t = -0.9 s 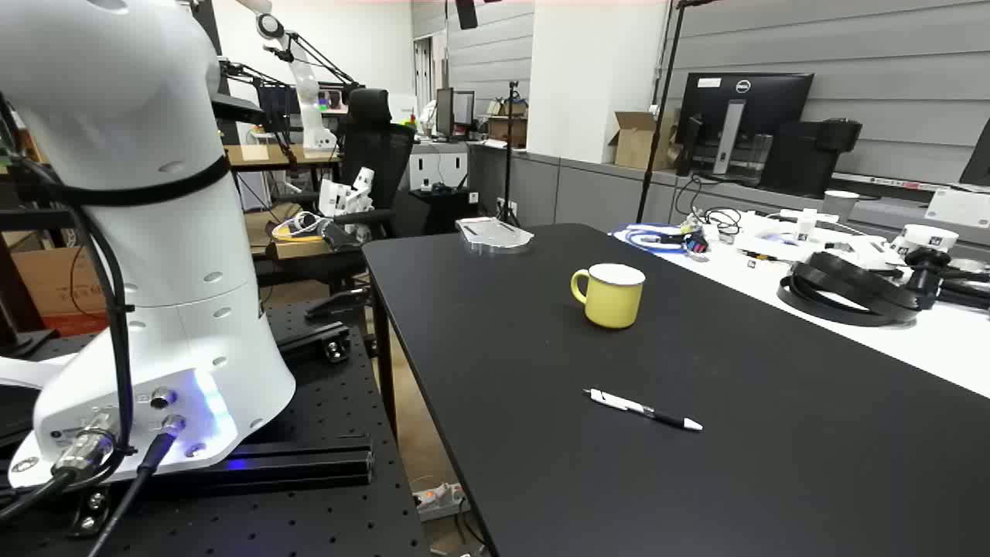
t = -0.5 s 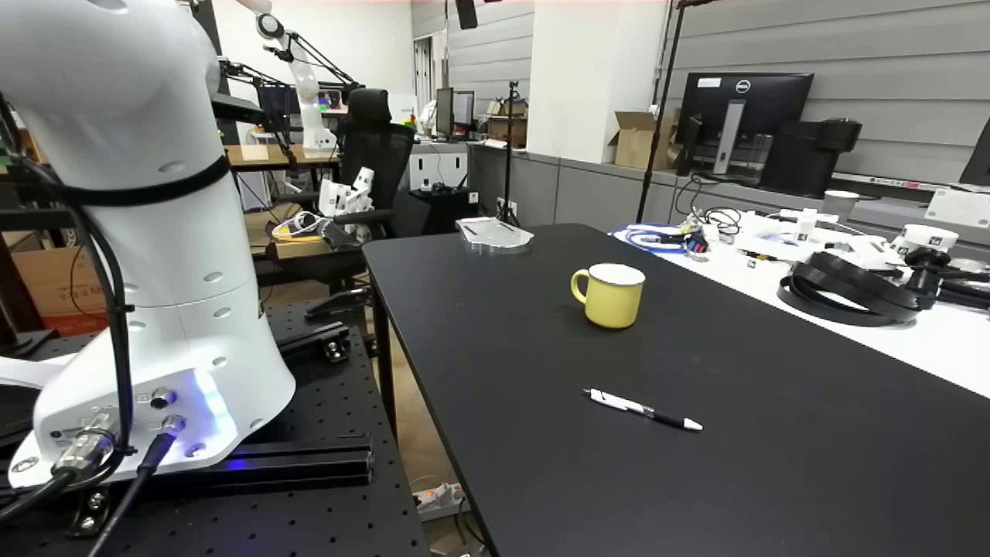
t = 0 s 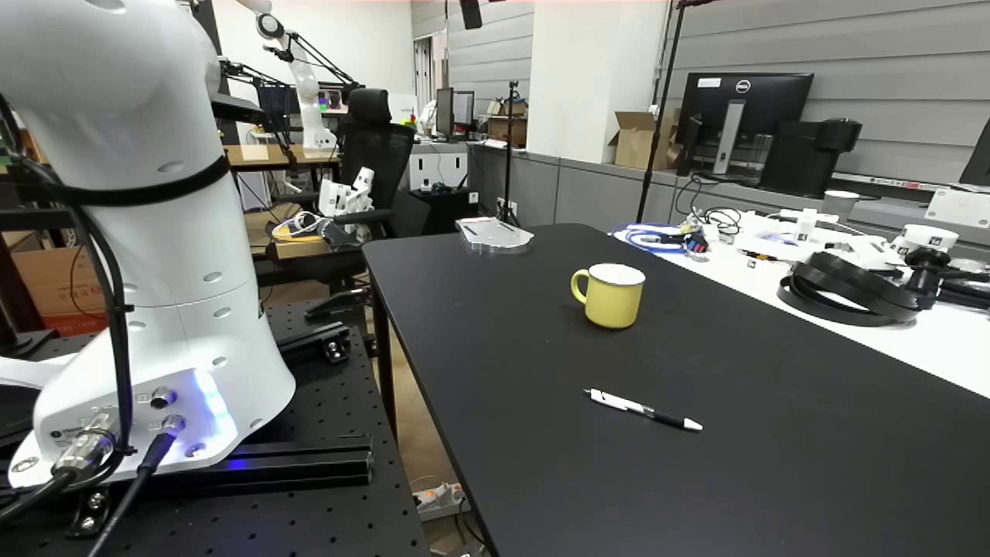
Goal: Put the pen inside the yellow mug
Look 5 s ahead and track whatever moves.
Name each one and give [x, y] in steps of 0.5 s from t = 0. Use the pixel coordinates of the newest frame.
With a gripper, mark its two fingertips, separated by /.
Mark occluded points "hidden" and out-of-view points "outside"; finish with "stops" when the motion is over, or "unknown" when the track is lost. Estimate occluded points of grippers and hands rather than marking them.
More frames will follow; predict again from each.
gripper: outside/[477, 26] [606, 22]/[577, 47] [682, 128]/[661, 126] [704, 206]/[689, 191] [701, 224]/[687, 206] [678, 272]/[676, 245] [642, 333]/[652, 301] [636, 385]/[651, 351] [614, 422]/[632, 390] [621, 417]/[630, 401] [635, 424]/[638, 419]

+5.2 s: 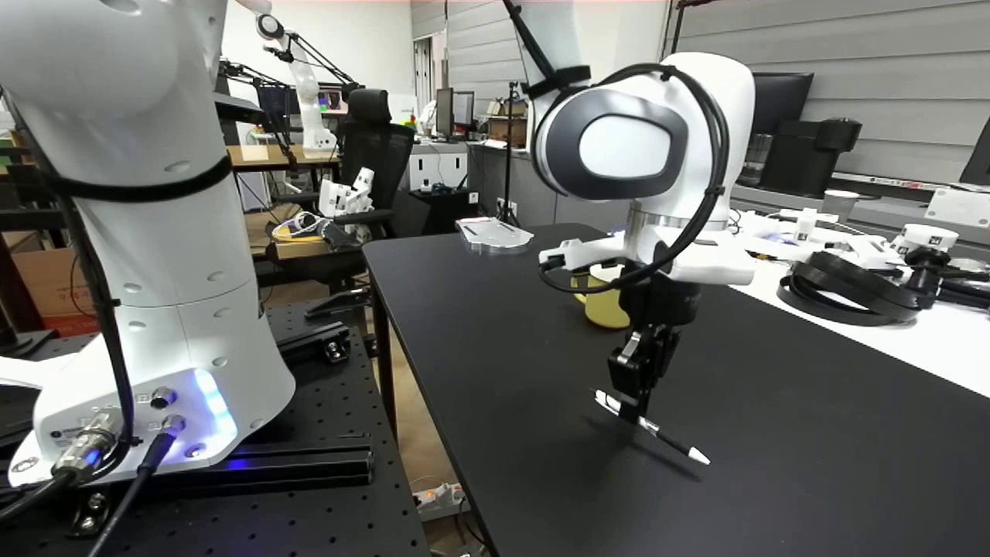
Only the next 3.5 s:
black and white pen: [651, 427] [644, 307] [637, 271] [630, 243] [619, 243] [616, 254] [616, 269] [616, 283]
gripper: [633, 418]/[638, 414] [632, 302]/[637, 299] [628, 242]/[634, 241] [621, 233]/[627, 232] [606, 233]/[612, 233] [606, 236]/[627, 232] [595, 195]/[634, 183] [574, 172]/[613, 158]

